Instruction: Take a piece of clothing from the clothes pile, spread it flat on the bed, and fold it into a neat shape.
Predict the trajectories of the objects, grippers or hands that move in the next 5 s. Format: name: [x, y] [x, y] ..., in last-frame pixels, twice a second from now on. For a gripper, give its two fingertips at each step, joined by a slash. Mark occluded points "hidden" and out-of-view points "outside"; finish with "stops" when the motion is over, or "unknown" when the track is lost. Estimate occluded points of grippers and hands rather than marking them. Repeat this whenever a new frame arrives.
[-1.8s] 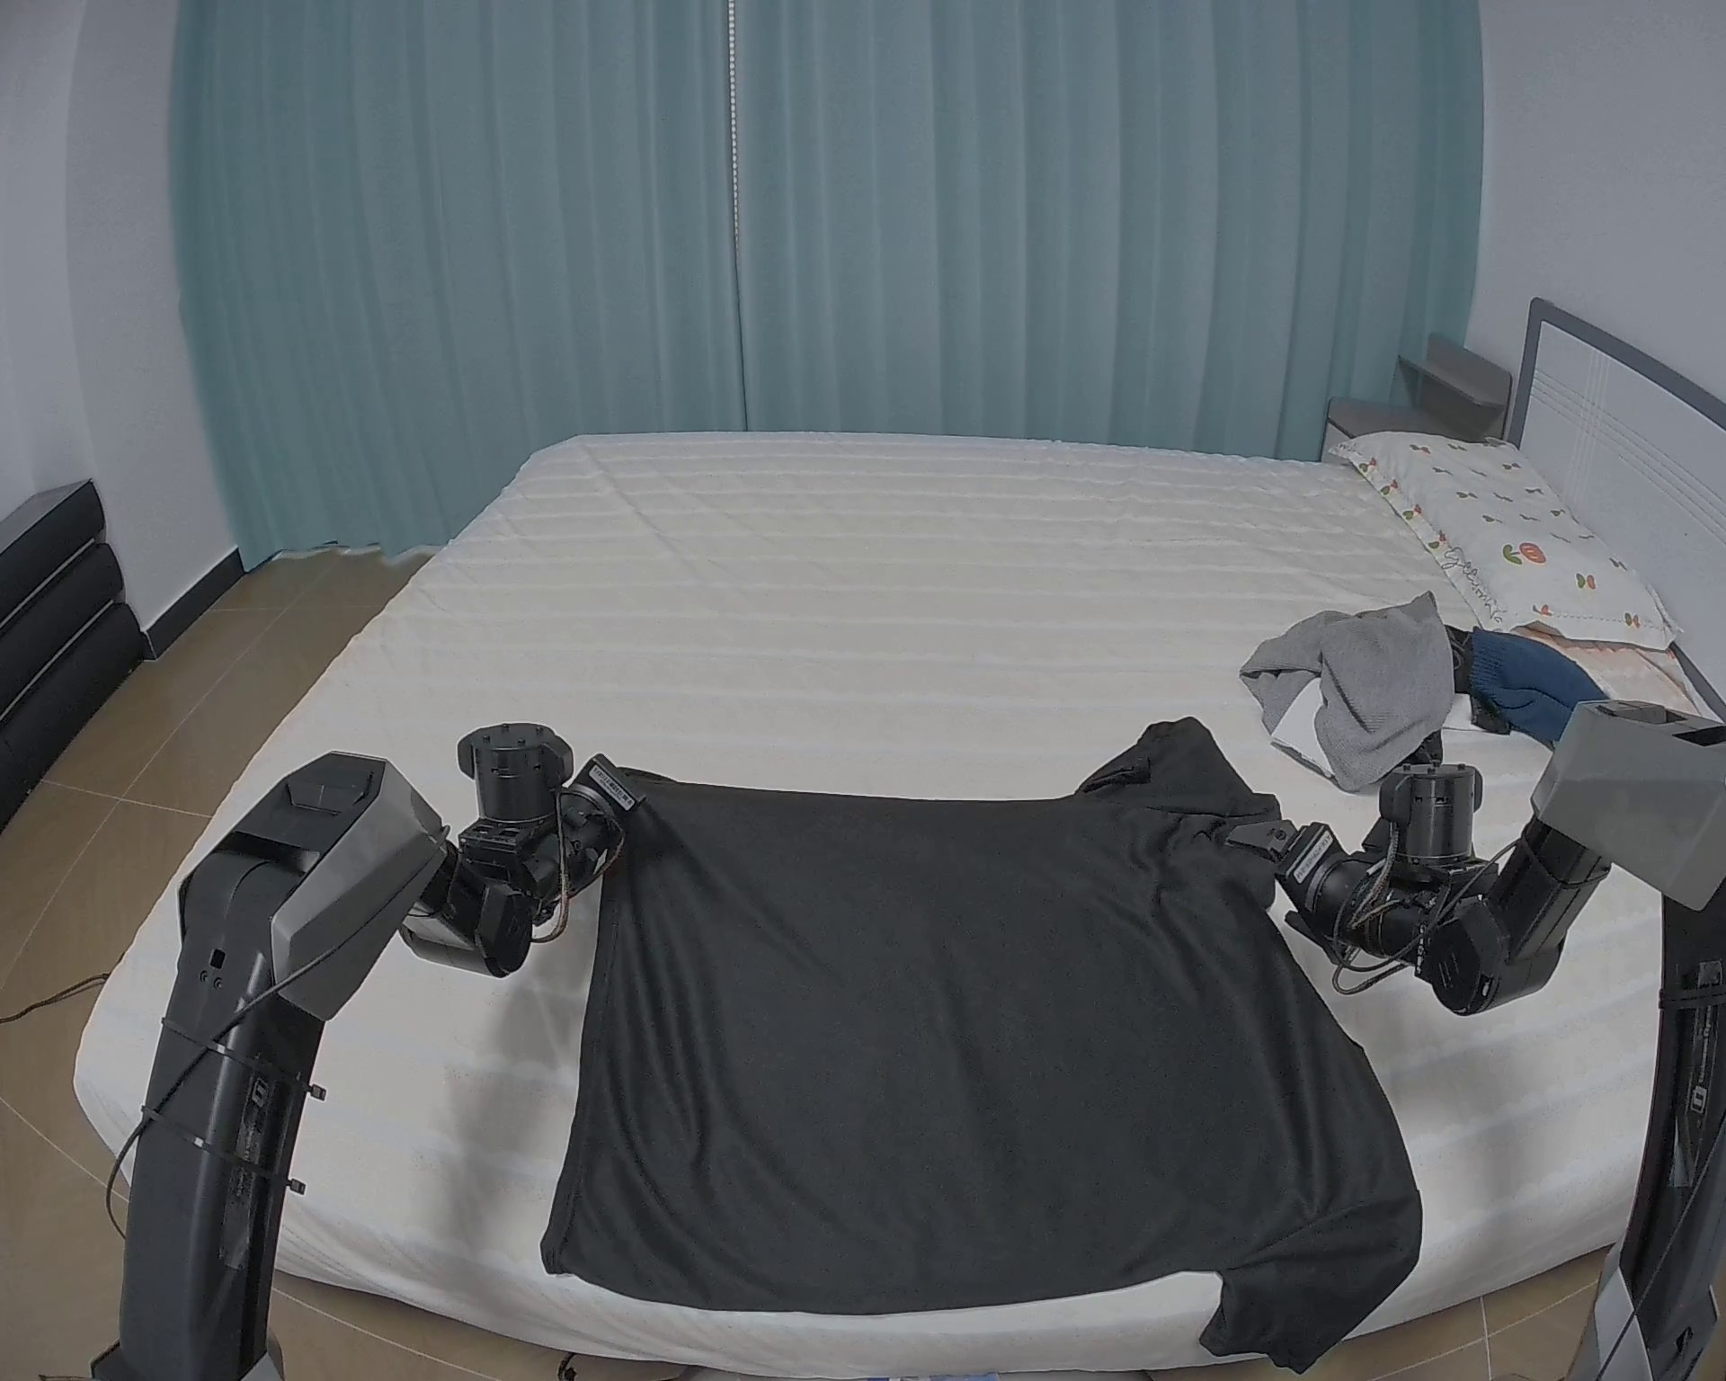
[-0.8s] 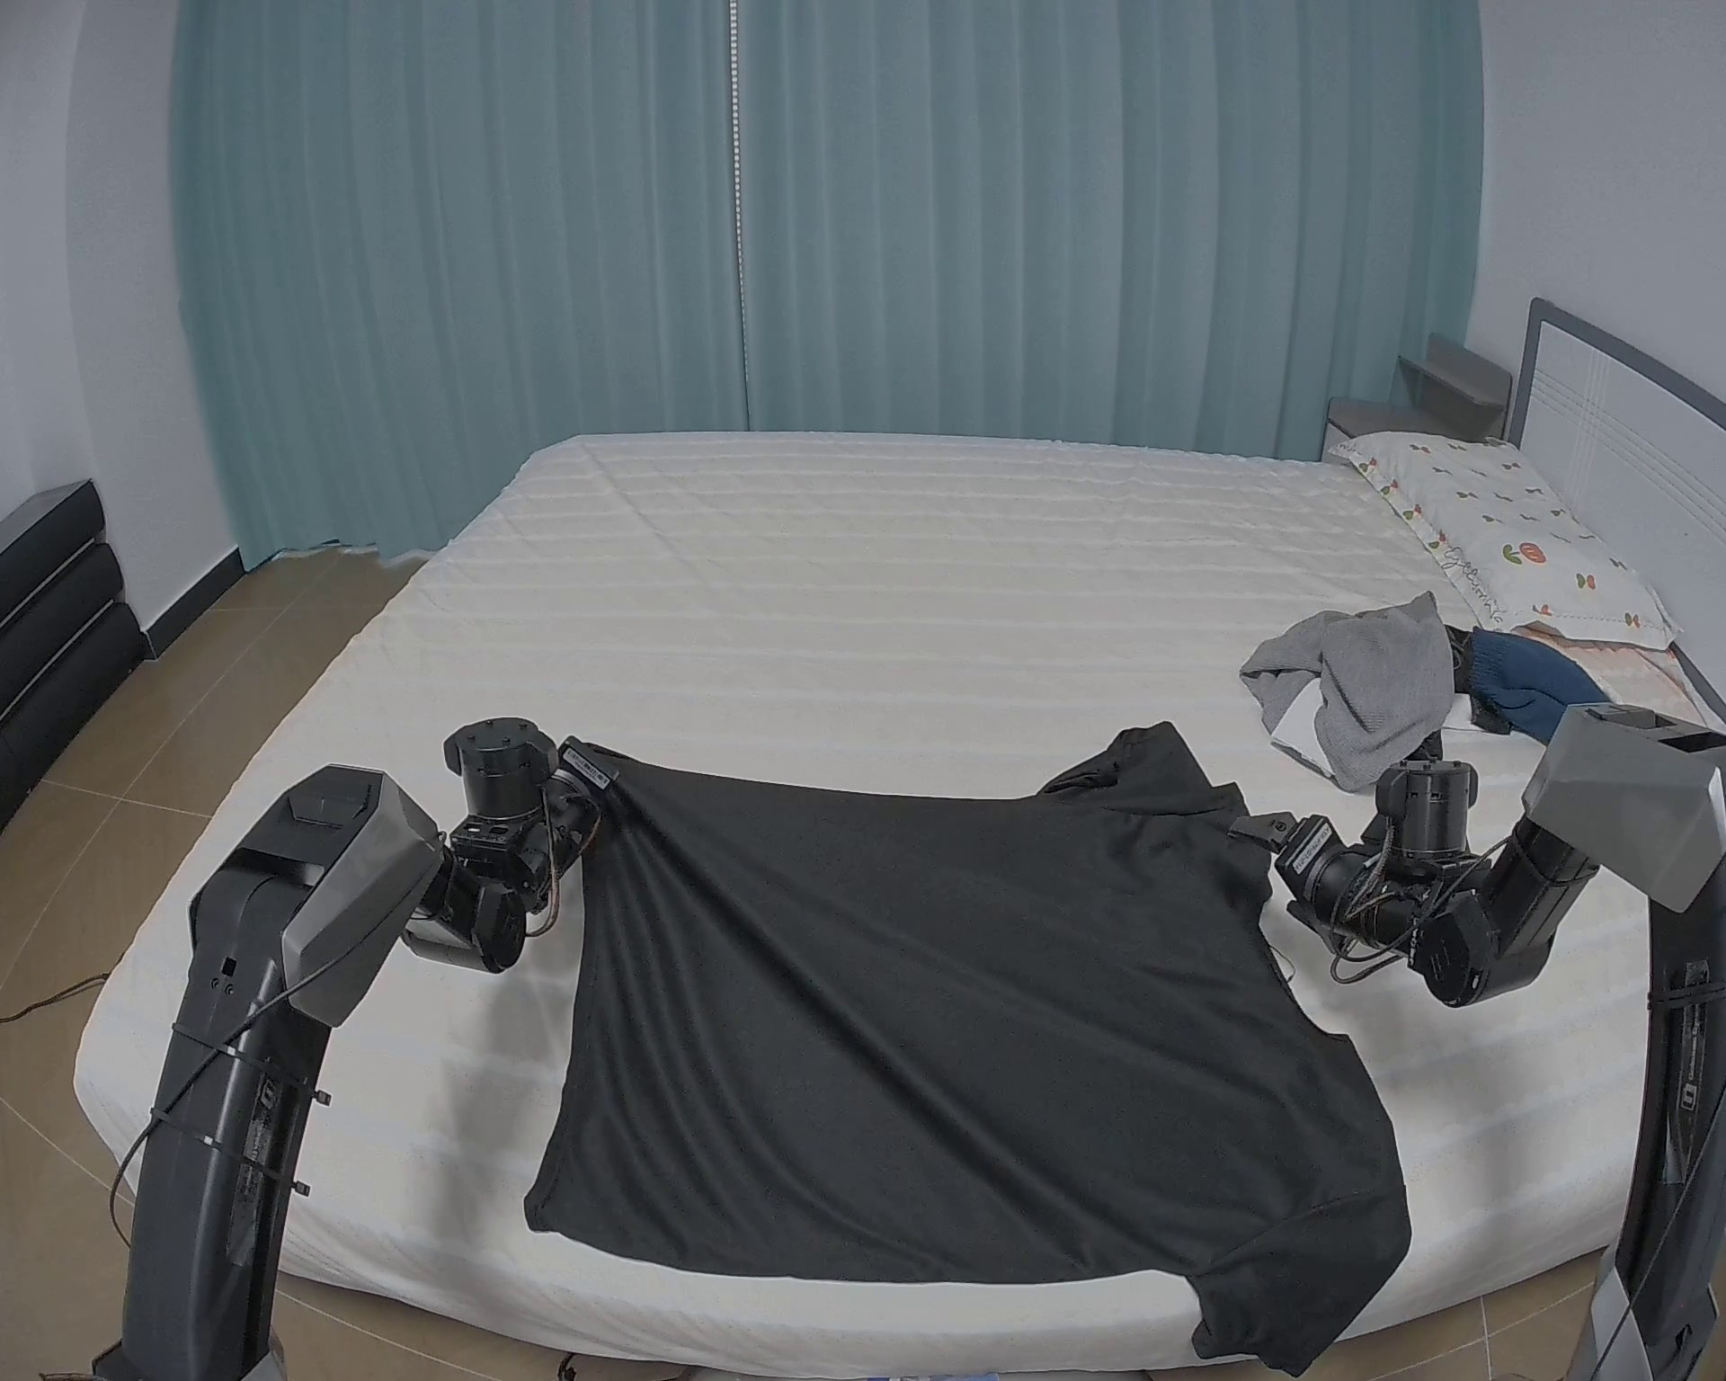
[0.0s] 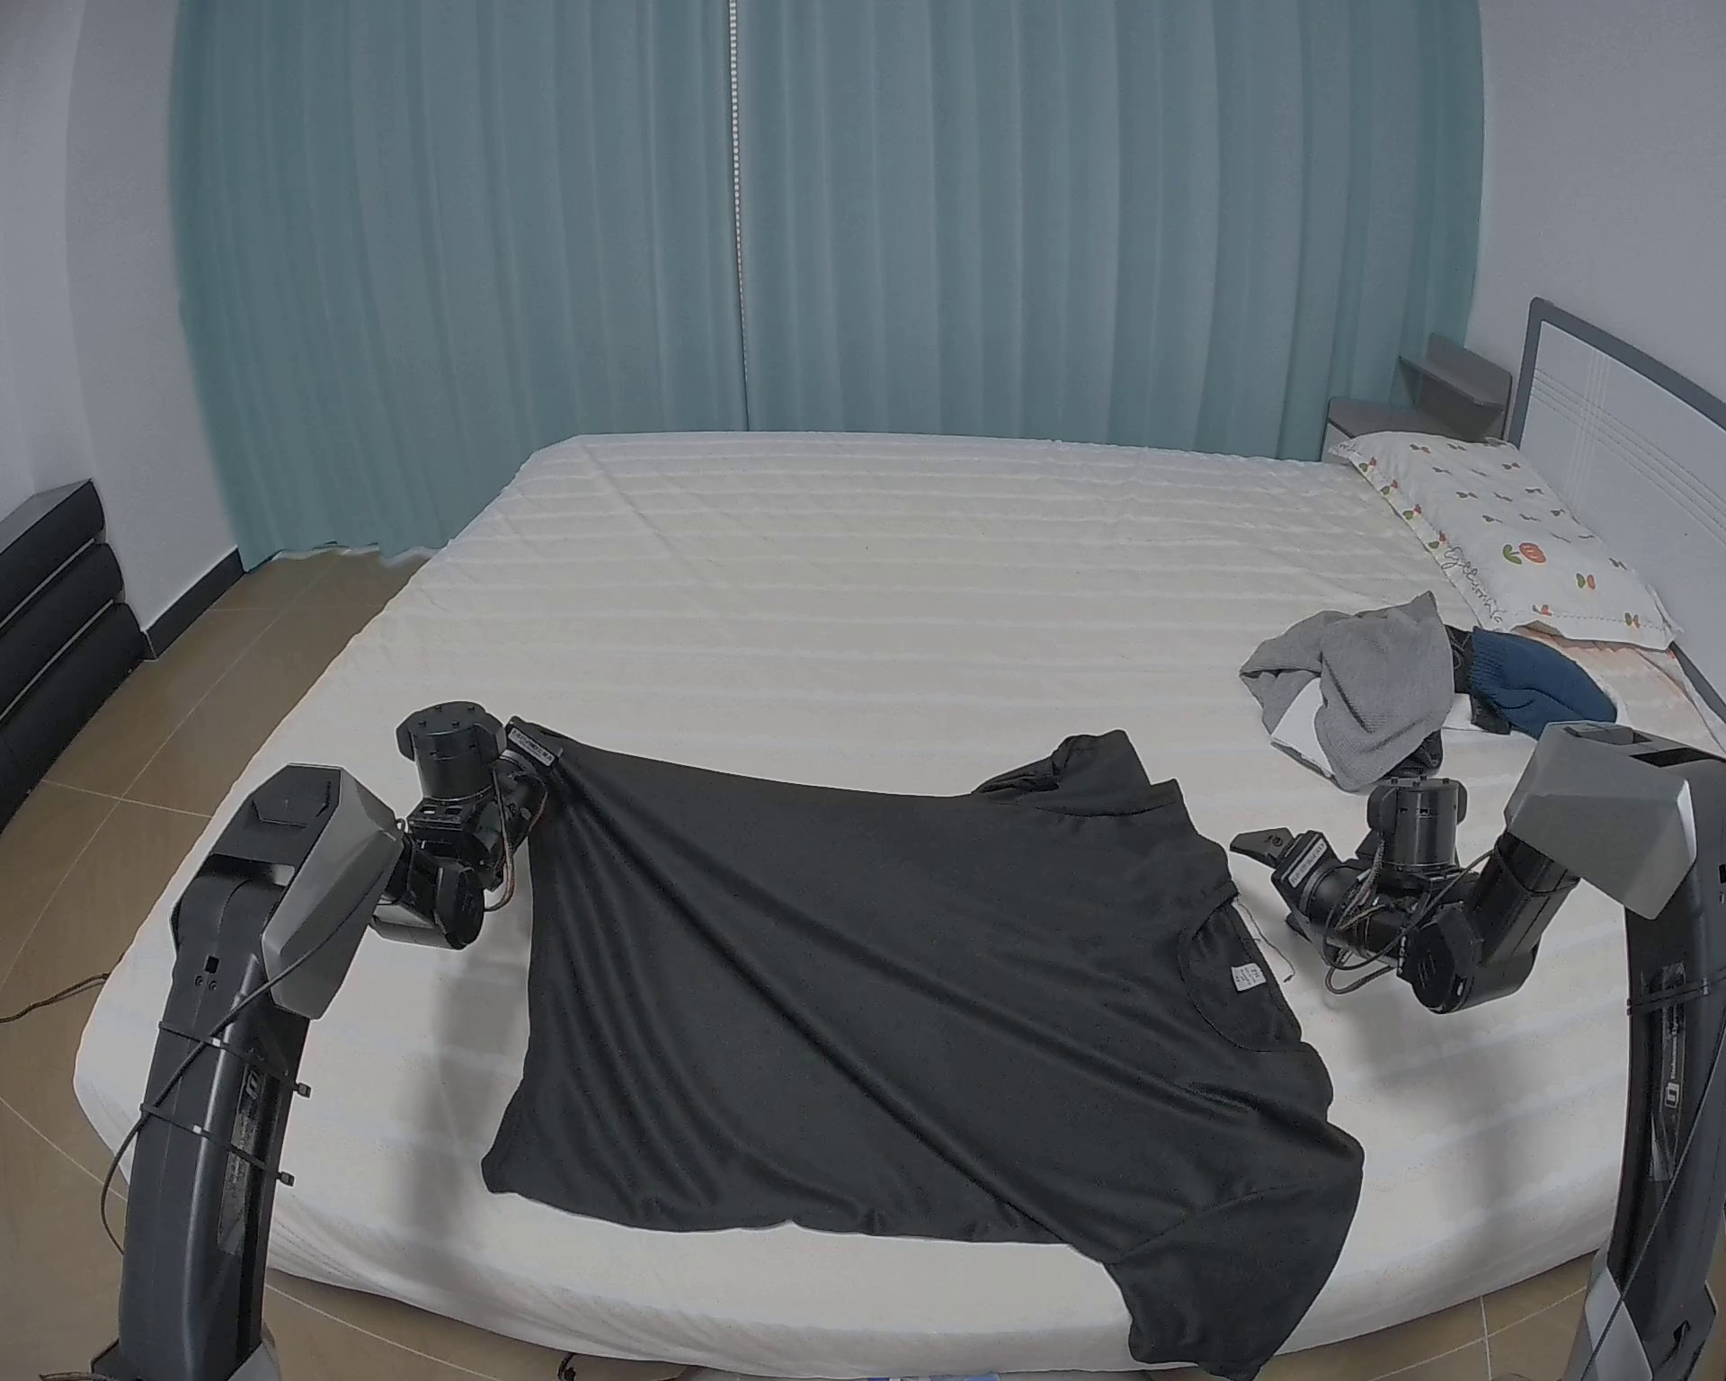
black T-shirt: [922, 1014] [922, 1016] [922, 1018] [922, 1020] [923, 993] [925, 942] [925, 928] [925, 928] [917, 933] [895, 947] [884, 949]
robot's left gripper: [526, 745]/[529, 741] [522, 777]/[542, 747] [499, 828]/[551, 752] [480, 862]/[533, 777] [471, 1023]/[533, 934] [485, 1079]/[550, 998] [507, 1070]/[578, 997] [547, 1036]/[552, 1031] [485, 1068]/[489, 1064] [438, 1108]/[442, 1105] [420, 1122]/[425, 1120]
robot's right gripper: [1237, 835]/[1288, 910] [1228, 837]/[1280, 911] [1232, 826]/[1284, 902] [1243, 806]/[1295, 884] [1234, 860]/[1295, 940] [1264, 883]/[1320, 962] [1264, 885]/[1319, 964] [1263, 894]/[1319, 972] [1265, 946]/[1332, 1008] [1256, 992]/[1327, 1048] [1237, 1026]/[1310, 1074]

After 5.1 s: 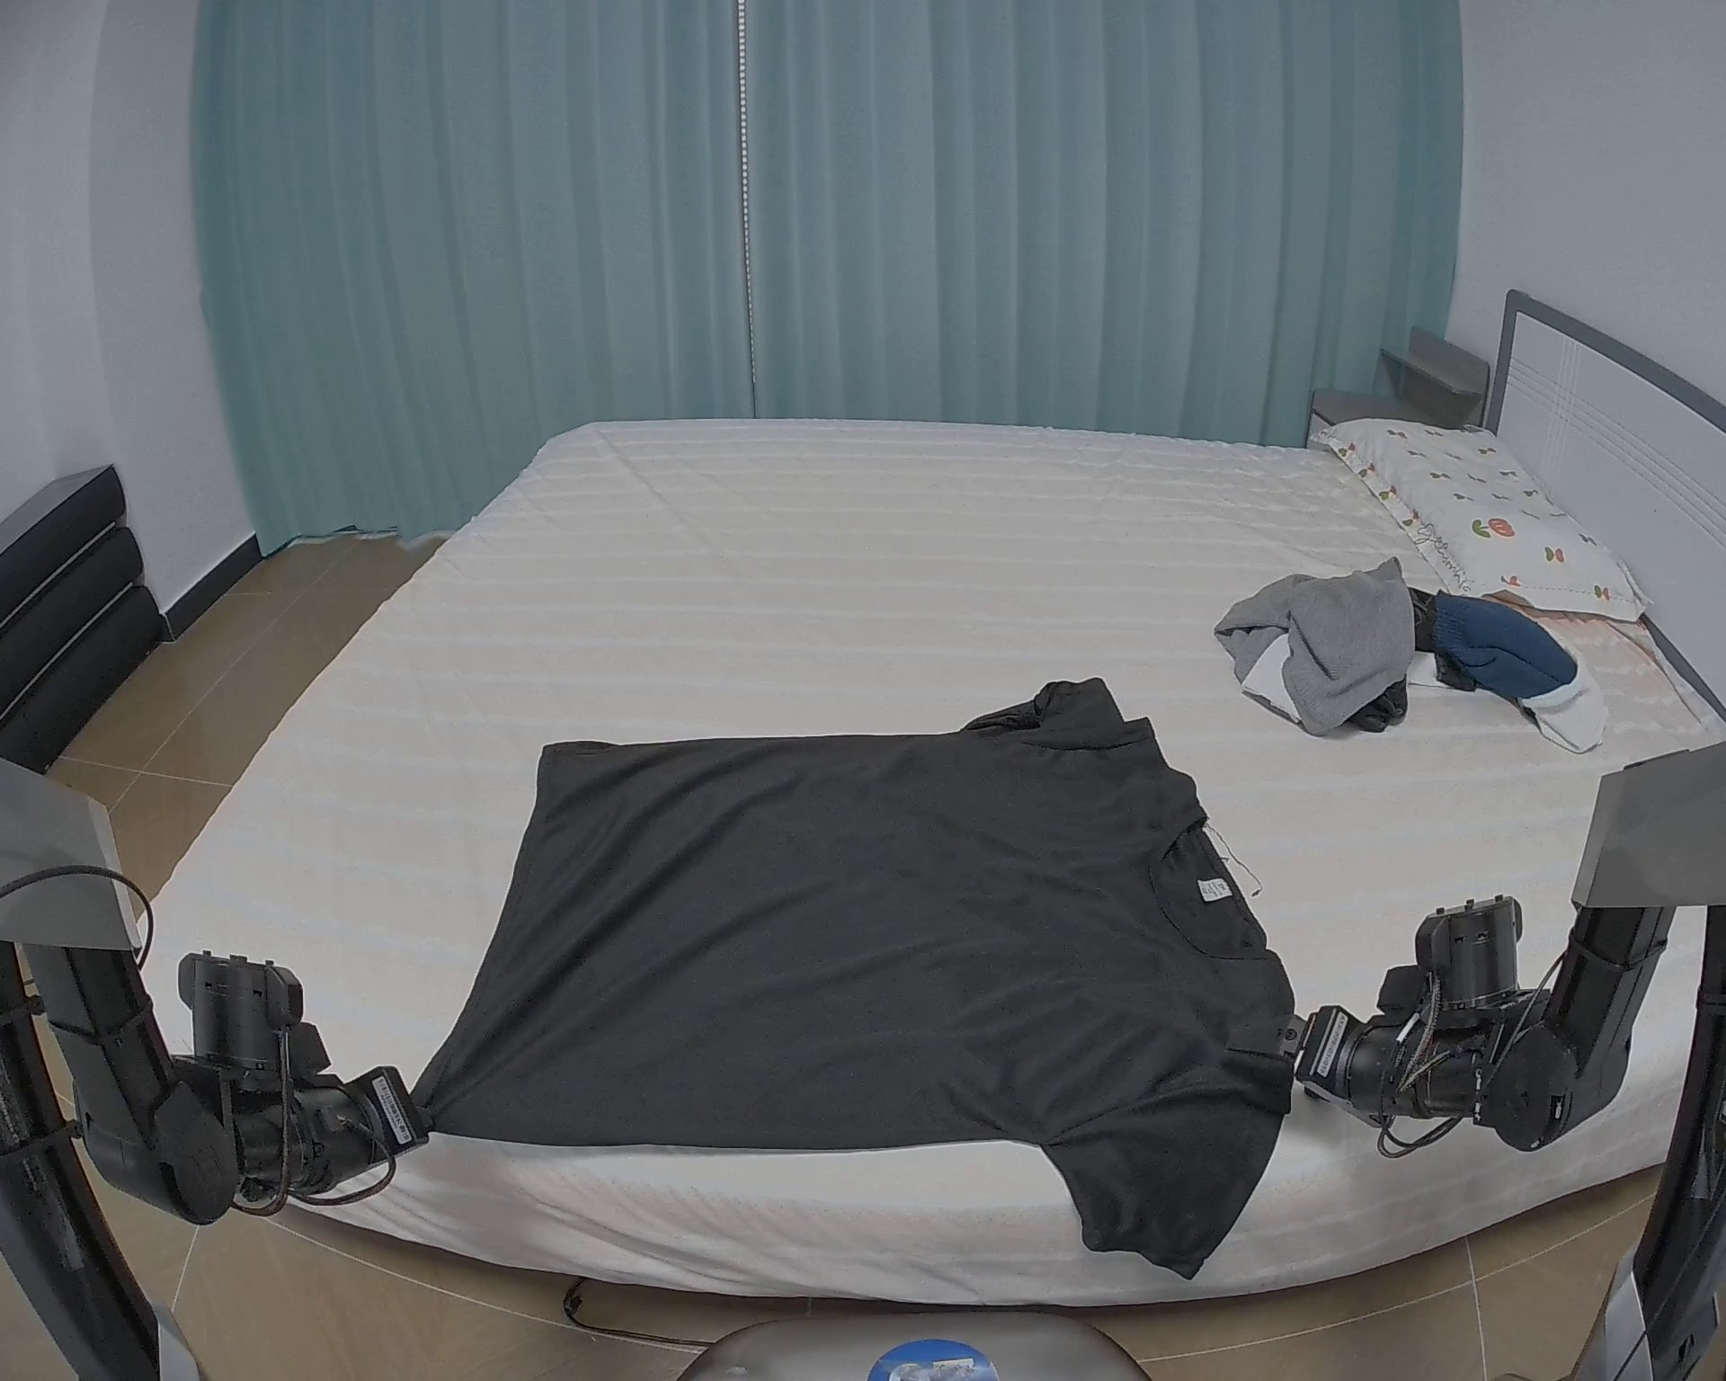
black T-shirt: [882, 949] [882, 949] [882, 949] [882, 949] [882, 952] [882, 963] [887, 966] [887, 966] [915, 964] [941, 971] [948, 1006]
robot's left gripper: [419, 1121]/[424, 1119] [417, 1118]/[421, 1116] [416, 1117]/[421, 1114] [417, 1119]/[422, 1117] [414, 1114]/[419, 1111] [414, 1121]/[419, 1118] [401, 1138]/[443, 1119] [373, 1104]/[456, 1050] [370, 1080]/[445, 1017] [375, 1062]/[437, 984] [377, 1060]/[439, 982]
robot's right gripper: [1235, 1032]/[1310, 1078] [1232, 1070]/[1312, 1099] [1209, 1117]/[1290, 1123] [1239, 1130]/[1250, 1131] [1263, 1168]/[1268, 1167] [1255, 1221]/[1259, 1220] [1237, 1207]/[1279, 1201] [1268, 1060]/[1351, 1071] [1294, 980]/[1370, 1008] stops

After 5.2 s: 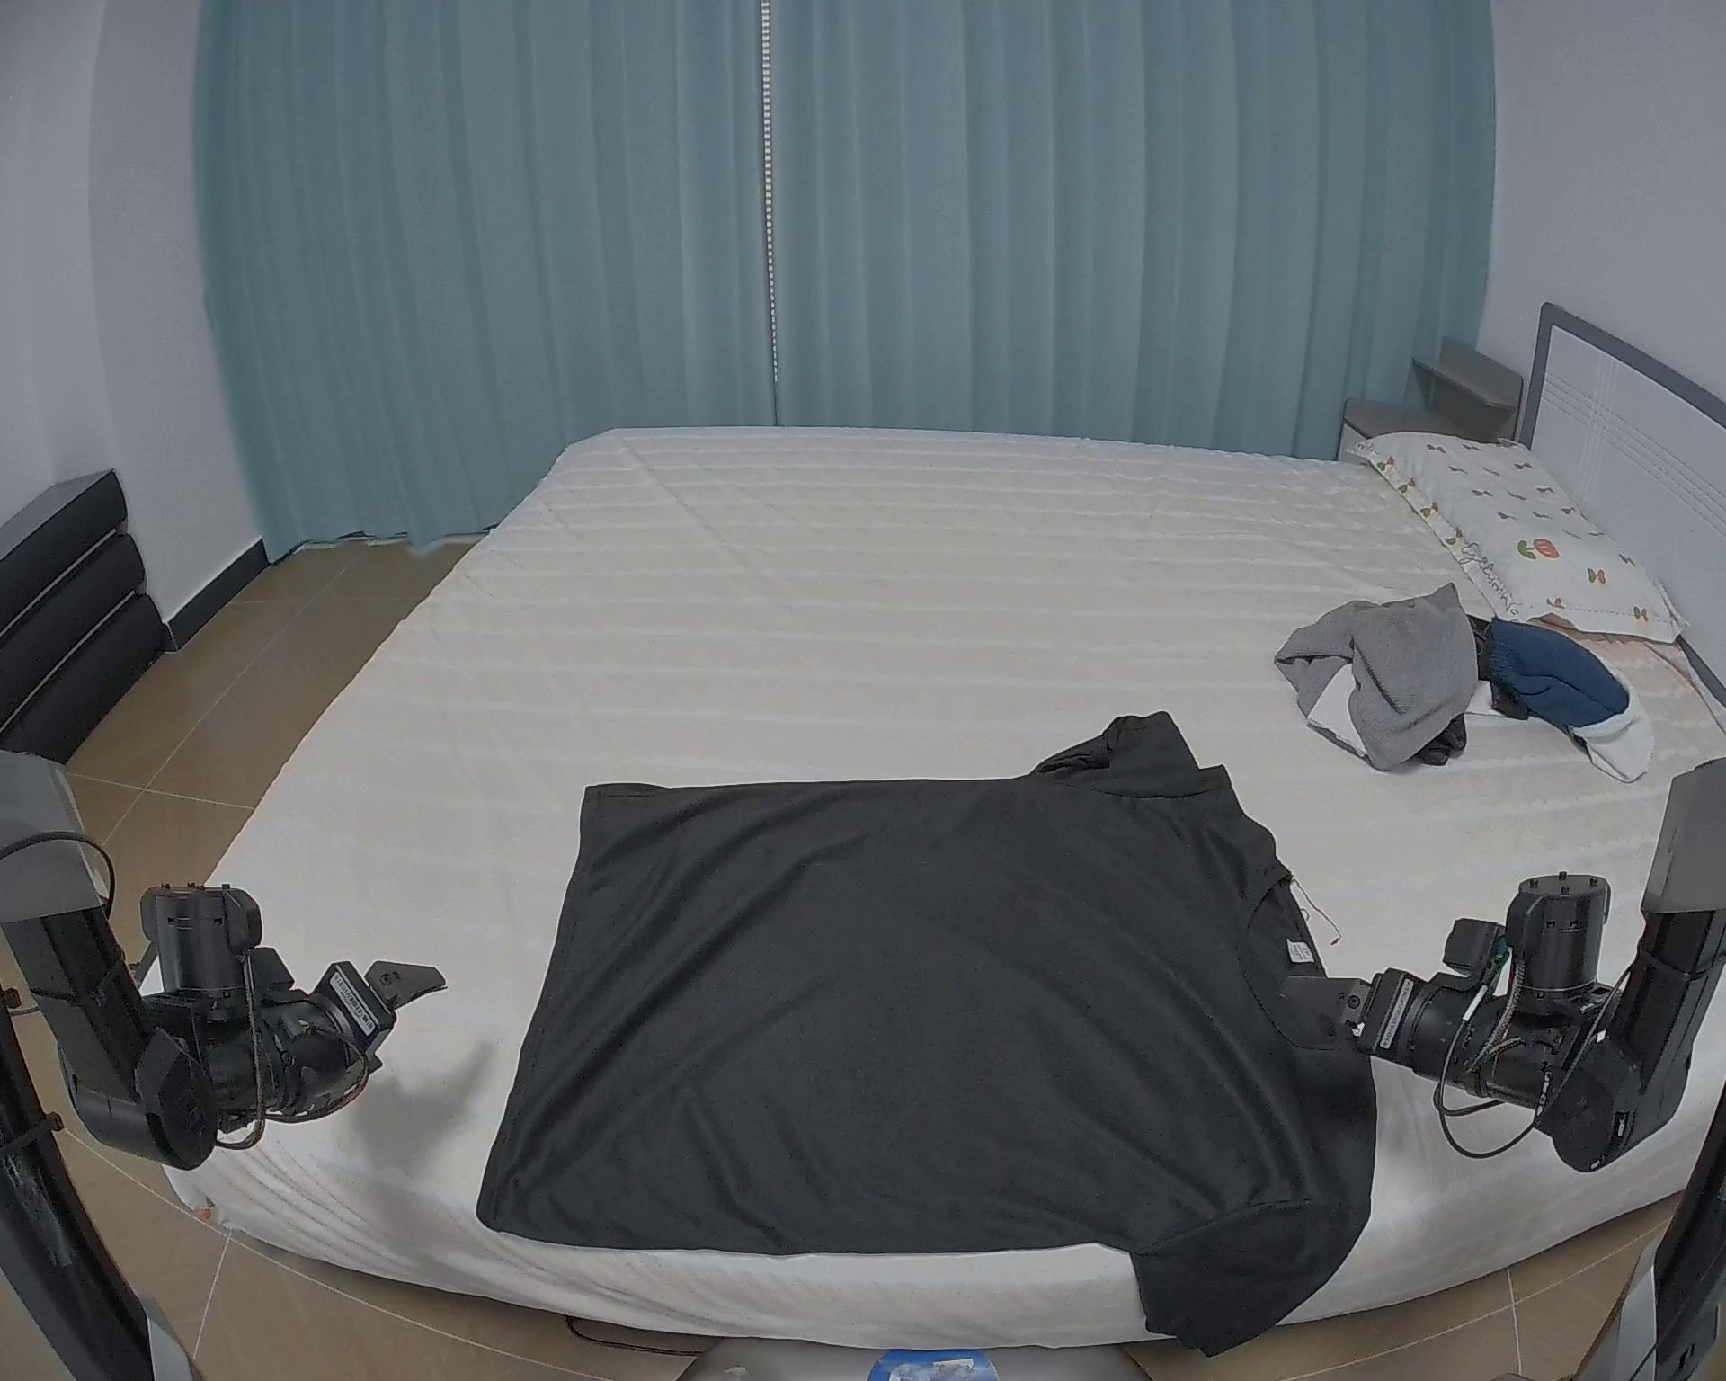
black T-shirt: [949, 1025] [968, 1027] [991, 1032] [1010, 1049] stops
robot's left gripper: [378, 1059]/[440, 981] [381, 1061]/[443, 983] [384, 1052]/[445, 974] [446, 986]/[511, 909] [502, 933]/[570, 860] [561, 845]/[628, 774] [619, 843]/[689, 779] [654, 813]/[658, 808] [637, 788]/[641, 784] stops
robot's right gripper: [1294, 973]/[1368, 1004] [1295, 970]/[1369, 1001] [1297, 947]/[1366, 987] [1292, 949]/[1361, 990] [1290, 952]/[1359, 994] [1287, 935]/[1354, 981] [1282, 899]/[1346, 949] [1270, 843]/[1334, 898] [1243, 758]/[1309, 813] [1247, 752]/[1313, 801] [1252, 774]/[1268, 785]

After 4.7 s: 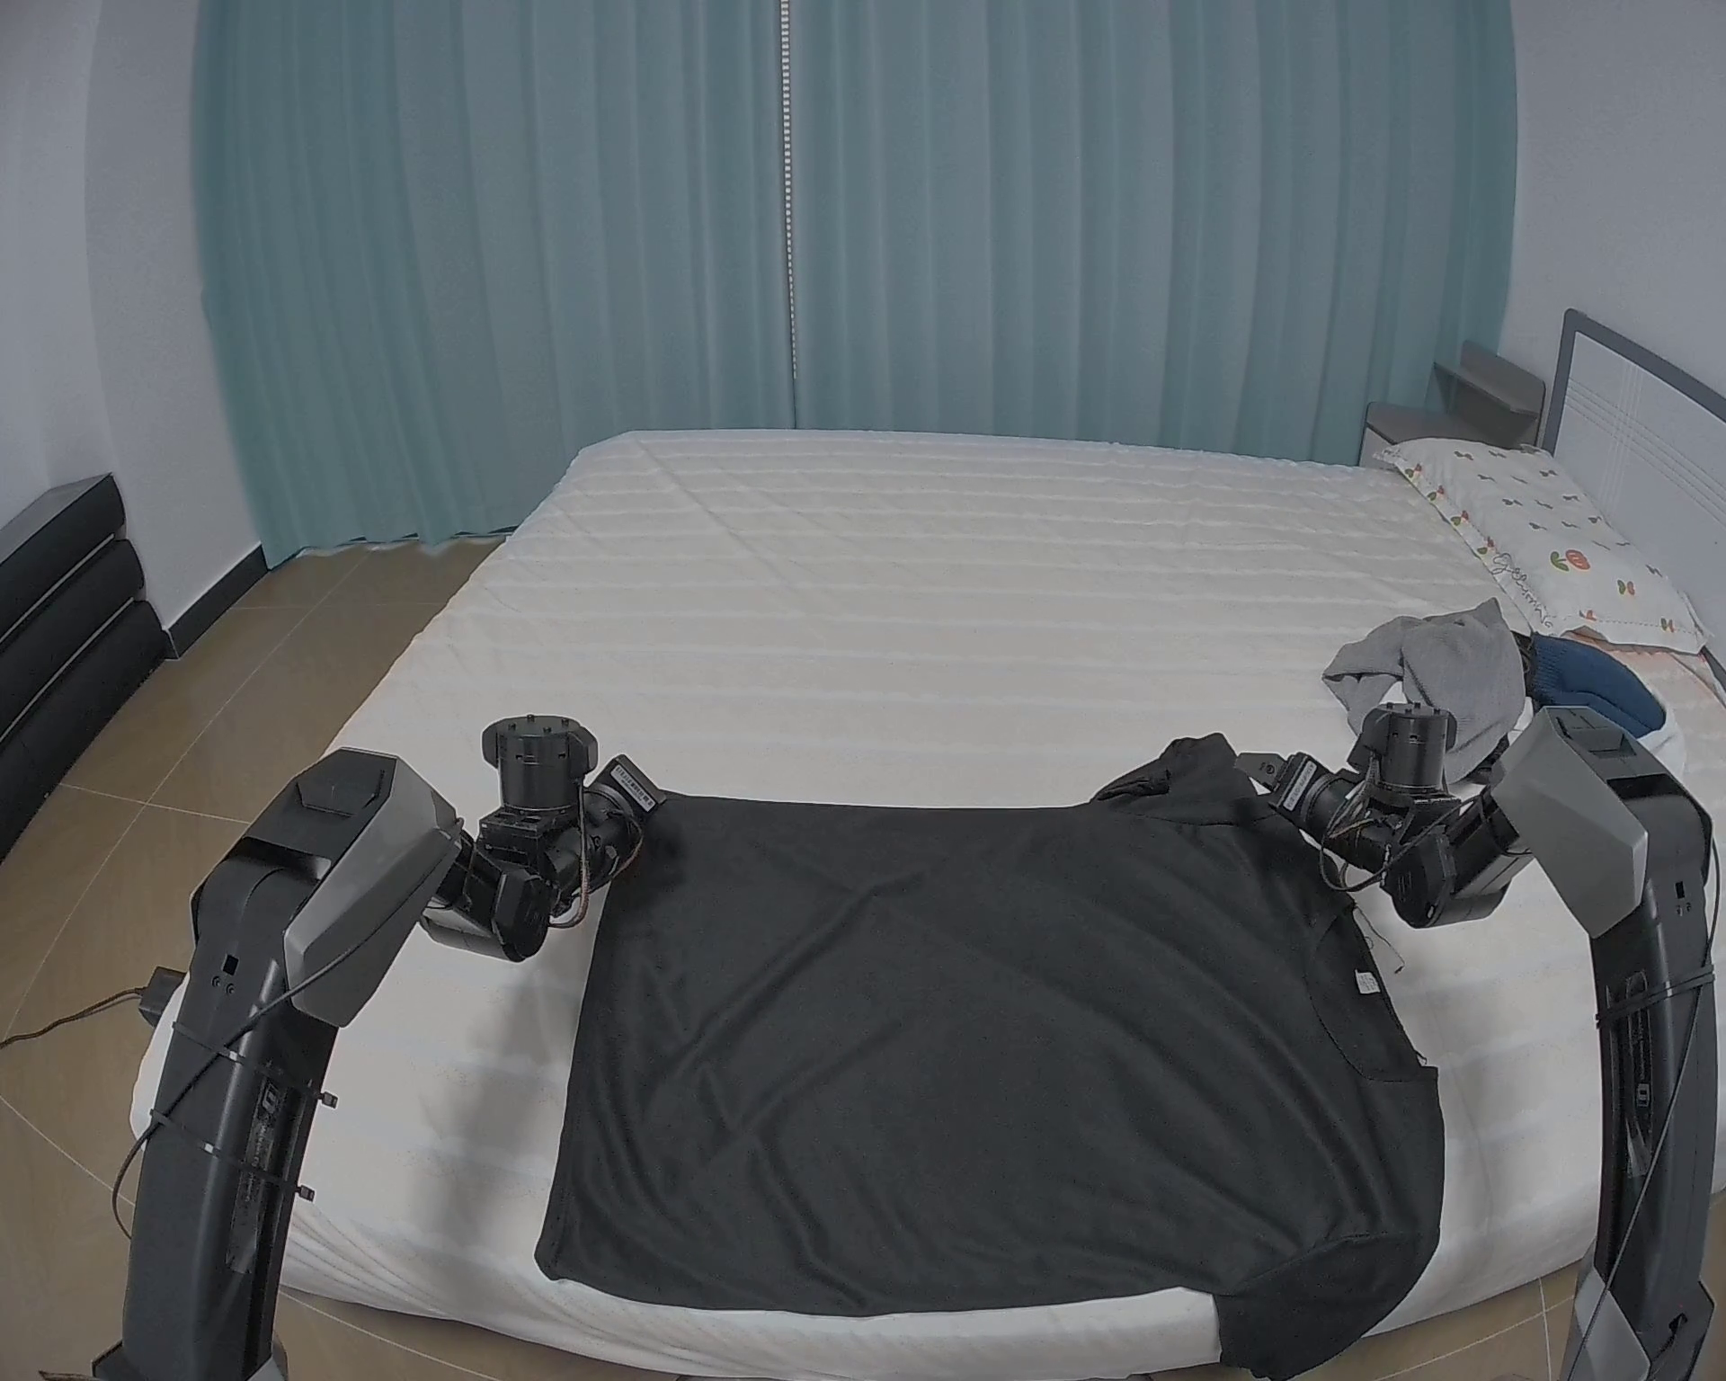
black T-shirt: [1009, 1060] [1009, 1060] [1009, 1057] [1009, 1055] [1009, 1055] [1009, 1052] [1006, 1021] [1003, 993] [1003, 1009] [1003, 1014] [1004, 995]
robot's left gripper: [636, 796]/[640, 792] [636, 797]/[640, 793] [637, 789]/[641, 785] [636, 796]/[639, 792] [637, 798]/[641, 794] [636, 793]/[640, 789] [623, 753]/[627, 749] [621, 742]/[624, 738] [621, 770]/[644, 744] [586, 797]/[647, 730] [539, 838]/[601, 763]
robot's right gripper: [1241, 753]/[1306, 801] [1265, 764]/[1268, 766] [1274, 727]/[1282, 734] [1268, 753]/[1325, 805] [1269, 769]/[1327, 818] [1290, 791]/[1293, 793] [1303, 741]/[1307, 744] [1320, 699]/[1323, 702] [1301, 726]/[1314, 737] [1285, 737]/[1345, 788] [1322, 776]/[1385, 834]

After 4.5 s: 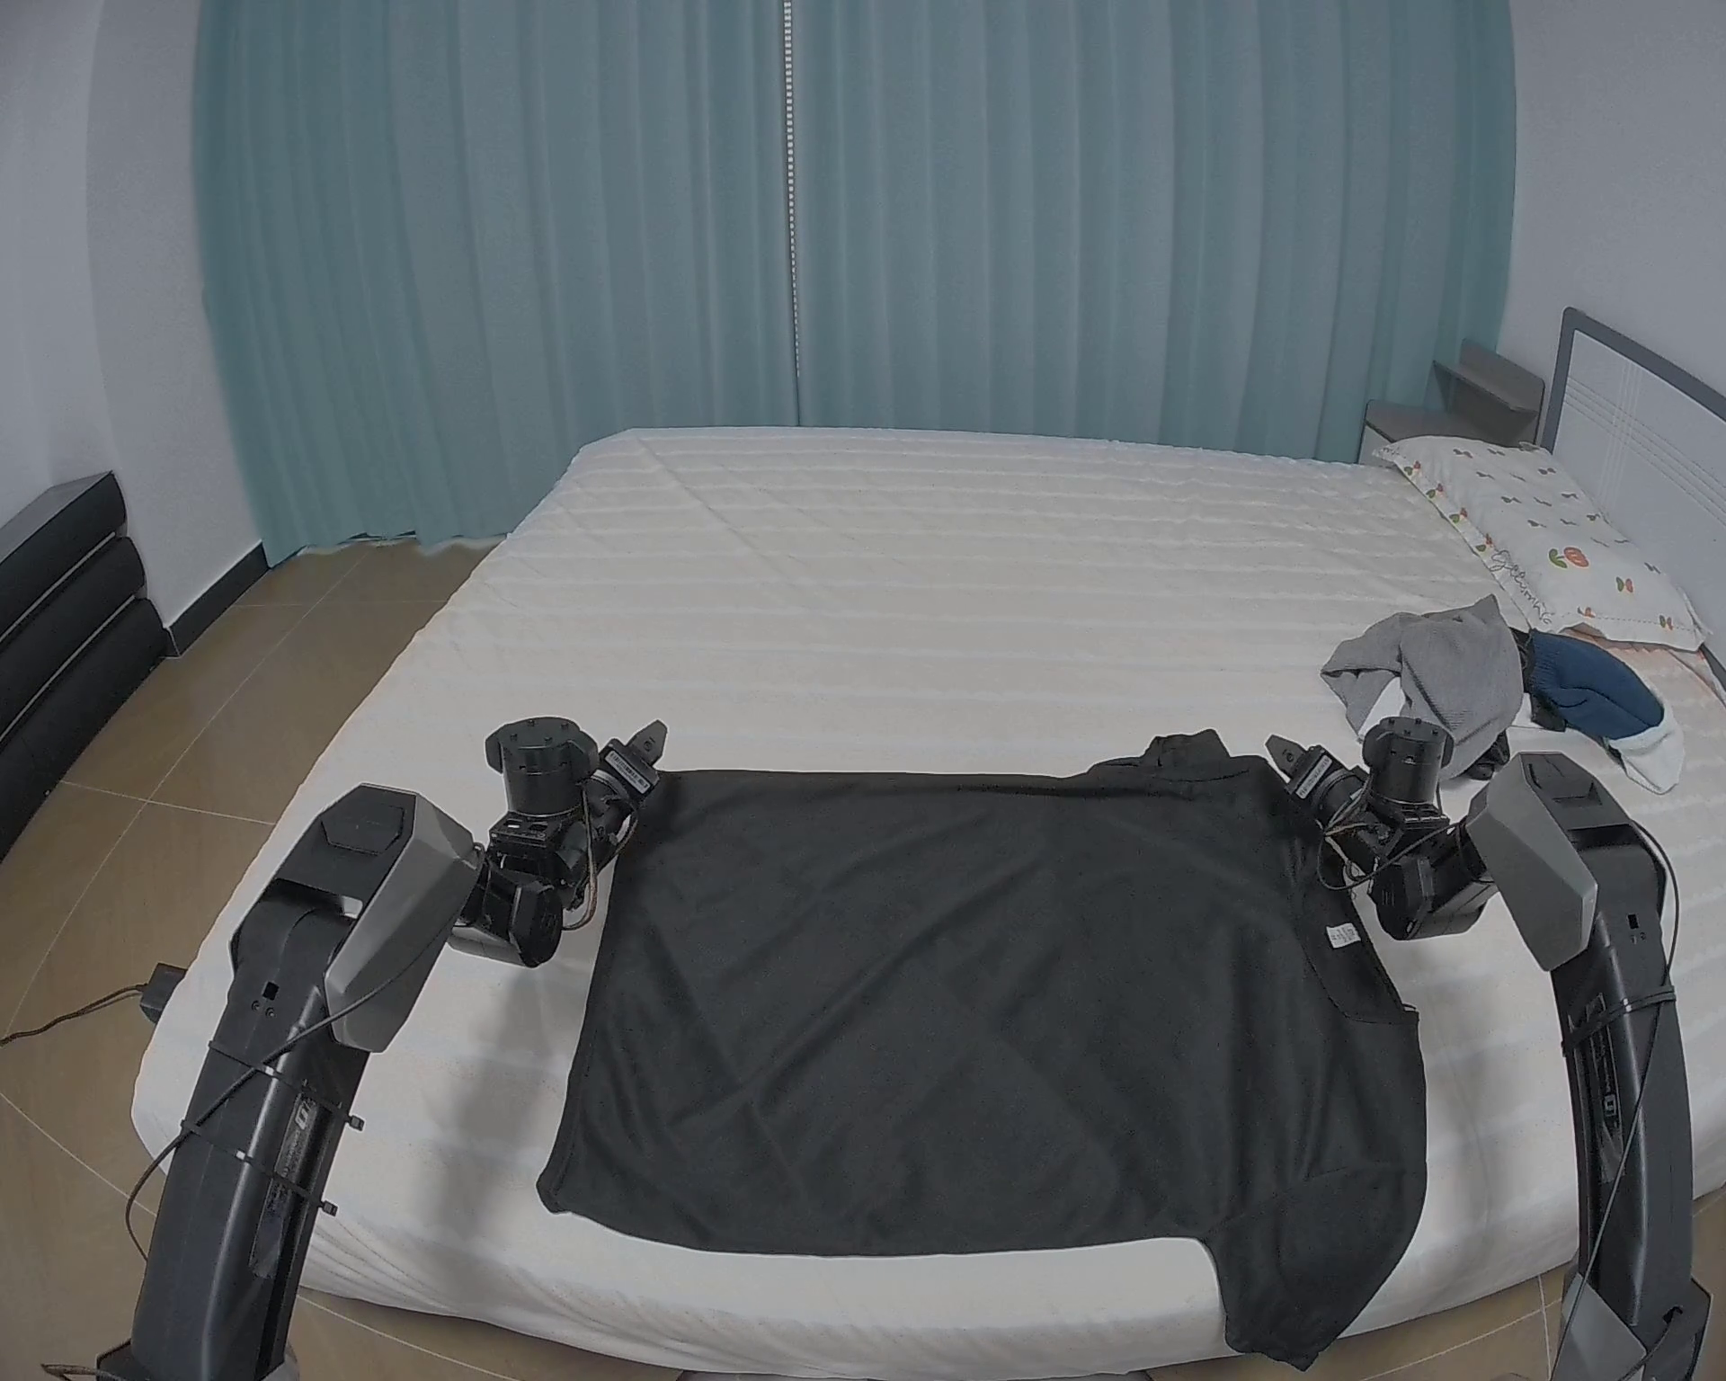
black T-shirt: [1003, 1014] [1004, 995] [1005, 976] [1006, 958] [1006, 944] [964, 953] [923, 961] stops
robot's left gripper: [586, 797]/[647, 730] [539, 838]/[601, 763] [505, 1003]/[570, 921] [494, 1103]/[552, 1019] [498, 1110]/[554, 1024] [491, 1118]/[554, 1037] [449, 1145]/[522, 1077] [458, 1108]/[526, 1035] [464, 1092]/[532, 1019] [473, 1075]/[477, 1071] [459, 1080]/[463, 1076]
robot's right gripper: [1285, 737]/[1345, 788] [1322, 776]/[1385, 834] [1345, 923]/[1406, 985] [1340, 999]/[1396, 1061] [1331, 1003]/[1388, 1063] [1287, 993]/[1349, 1050] [1290, 999]/[1347, 1065] [1288, 1002]/[1345, 1068] [1288, 1000]/[1345, 1066] [1294, 997]/[1351, 1063] [1278, 1023]/[1341, 1081]

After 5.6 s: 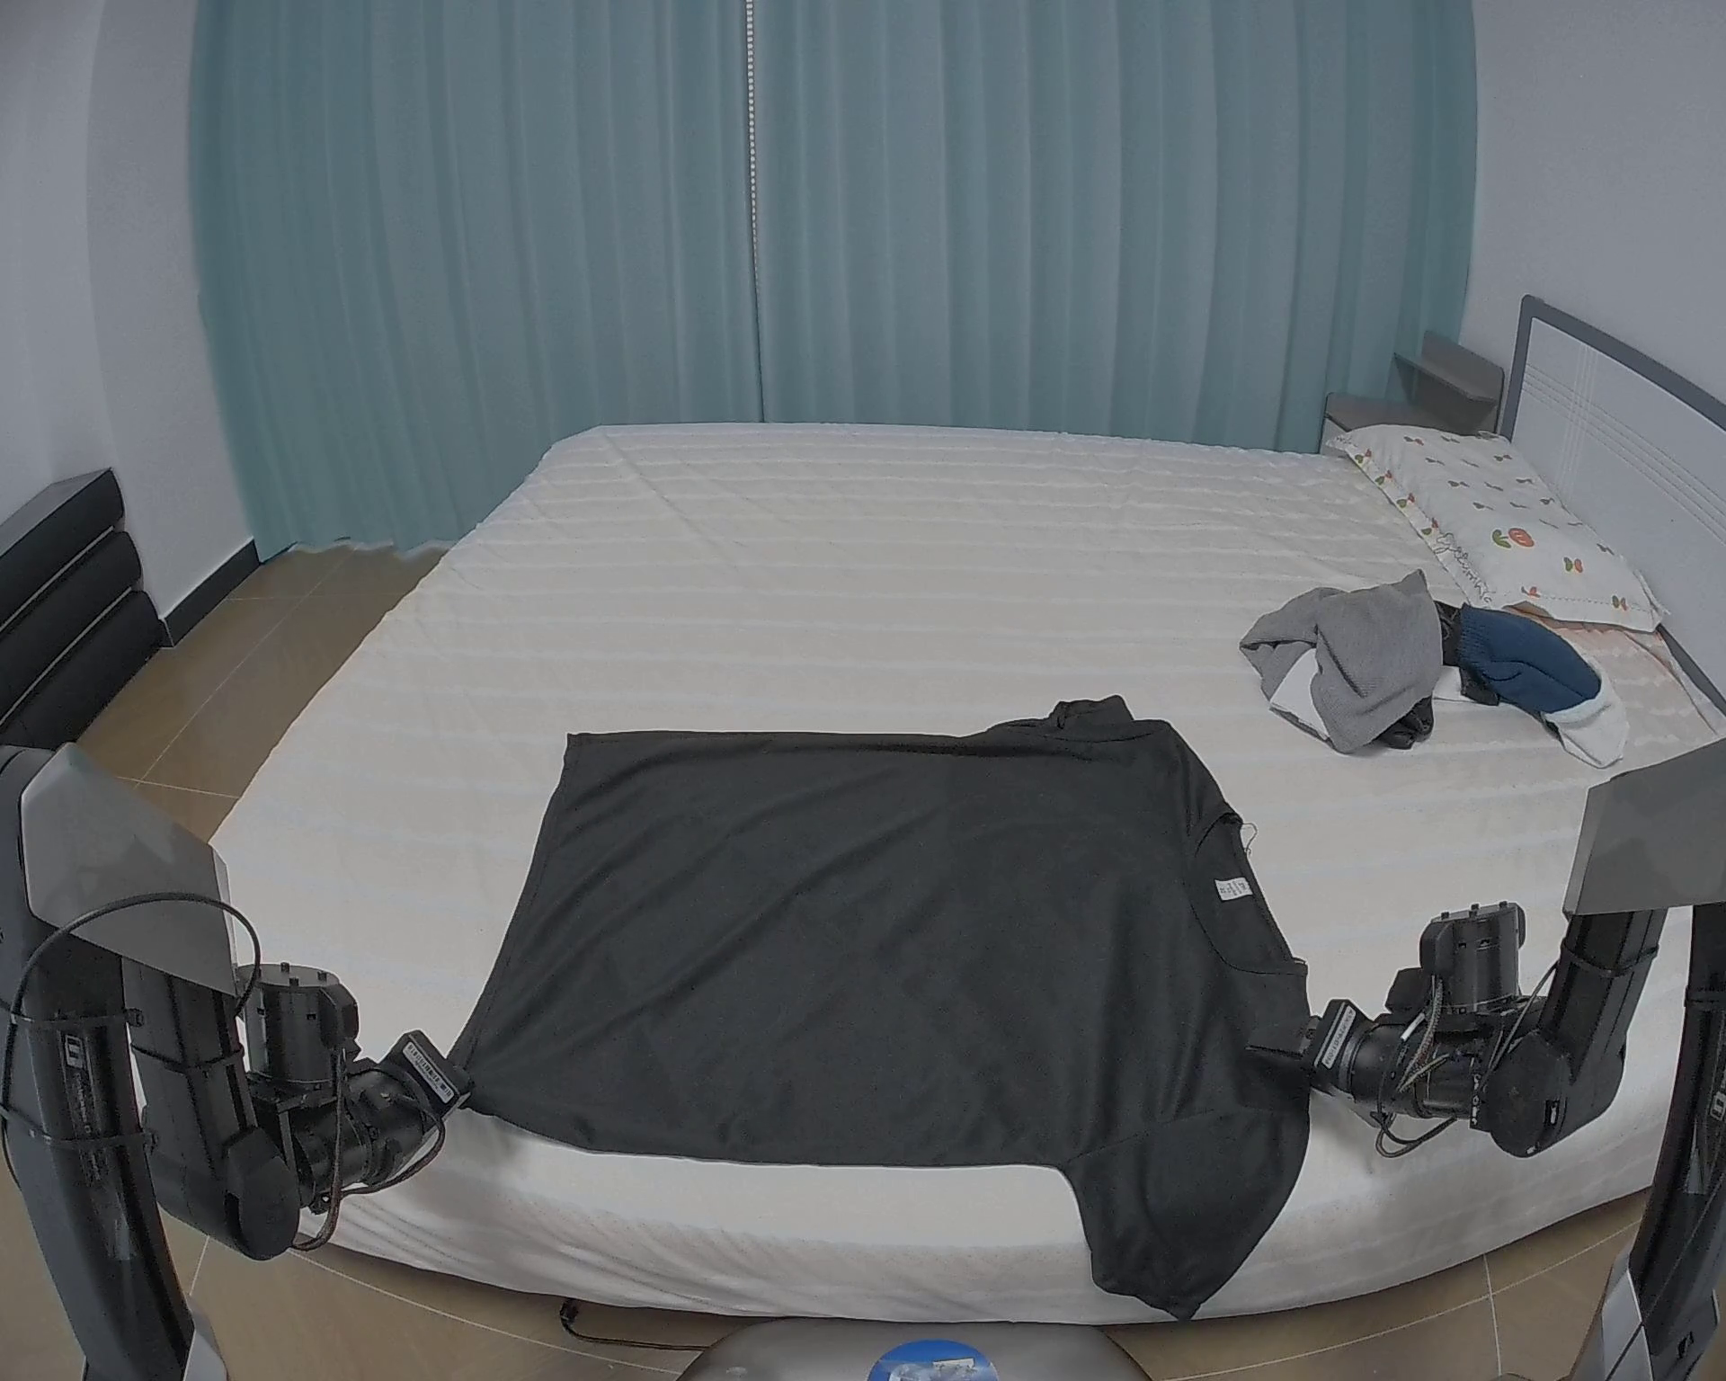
black T-shirt: [912, 963] [909, 957] [909, 954] [909, 952] [909, 952] [909, 952] [911, 957] [922, 966] [929, 1002] [935, 1037] [940, 1070]
robot's left gripper: [458, 1082]/[462, 1077] [459, 1082]/[463, 1077] [461, 1082]/[465, 1078] [460, 1084]/[464, 1079] [461, 1088]/[465, 1083] [465, 1093]/[469, 1089] [463, 1098]/[467, 1094] [451, 1112]/[456, 1109] [445, 1173]/[451, 1171] [431, 1227]/[437, 1226] [419, 1266]/[425, 1266]
robot's right gripper: [1264, 1028]/[1298, 1056] [1271, 970]/[1274, 973] [1242, 920]/[1297, 971] [1266, 992]/[1334, 1039] [1231, 1095]/[1307, 1124] [1232, 1113]/[1274, 1127] [1293, 1143]/[1298, 1144] [1329, 1184]/[1333, 1184] [1353, 1224]/[1358, 1225] [1383, 1249]/[1388, 1249] [1406, 1272]/[1411, 1271]

